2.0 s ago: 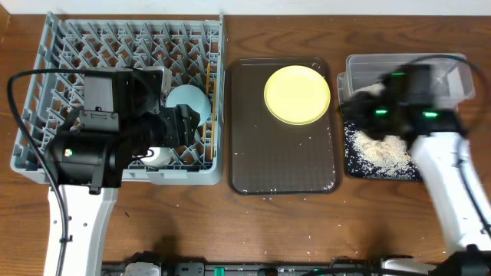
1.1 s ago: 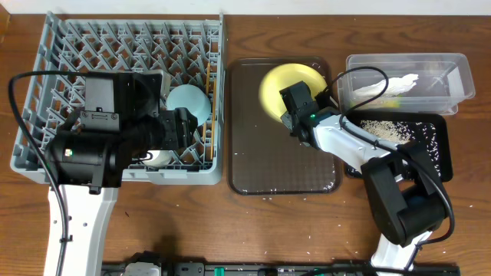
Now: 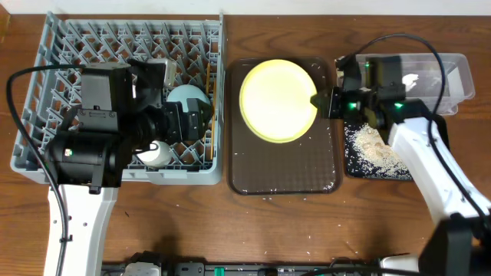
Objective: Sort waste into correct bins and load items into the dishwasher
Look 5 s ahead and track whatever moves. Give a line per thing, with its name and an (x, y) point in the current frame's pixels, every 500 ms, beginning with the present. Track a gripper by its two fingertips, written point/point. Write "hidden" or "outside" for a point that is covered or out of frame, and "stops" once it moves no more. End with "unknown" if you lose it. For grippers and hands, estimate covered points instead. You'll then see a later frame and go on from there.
yellow plate: (278, 101) (258, 119) (236, 122) hidden (130, 55) (135, 55) (144, 54) (150, 54) hidden hidden hidden
robot's left gripper: (175, 107)/(212, 110) (197, 107)/(228, 112) (212, 110)/(215, 110) (129, 97)/(134, 97) (115, 65)/(119, 65) (130, 40)/(134, 41) (132, 37)/(136, 38) (139, 35)/(142, 36) (136, 39)/(140, 40) (135, 43)/(157, 50) (139, 37)/(170, 47)
robot's right gripper: (311, 100)/(311, 100) (286, 102)/(286, 102) (274, 104)/(283, 98) (291, 95)/(324, 93) (296, 97)/(330, 100) (294, 103)/(326, 107) (293, 107)/(325, 111) stops

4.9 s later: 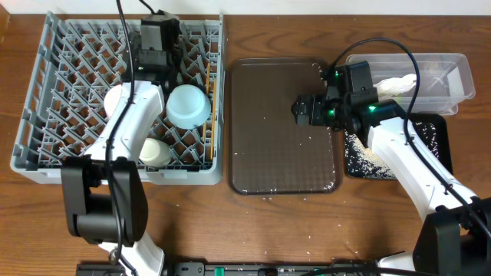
robot's left gripper: (137, 40)/(167, 50) (137, 33)/(174, 42) (123, 106)/(170, 107) (117, 146)/(165, 147) (109, 130)/(159, 130) (118, 137)/(162, 136) (124, 154)/(164, 151) (134, 158)/(171, 154) stops
robot's right gripper: (293, 108)/(326, 111) (293, 108)/(326, 112) (293, 109)/(326, 112) (293, 109)/(326, 112) (293, 109)/(326, 112) (293, 109)/(326, 113) (293, 109)/(326, 113) (293, 109)/(326, 113) (293, 109)/(326, 113) (301, 113)/(335, 117) (344, 133)/(385, 132)

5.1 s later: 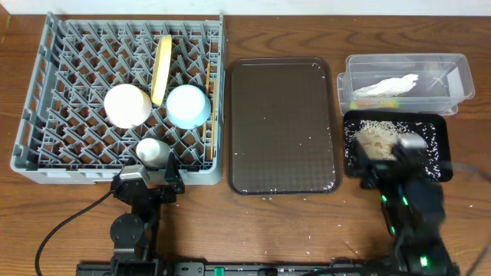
robot's right gripper: (357, 141)/(399, 142) (364, 153)/(406, 154) (362, 156)/(402, 158) stops

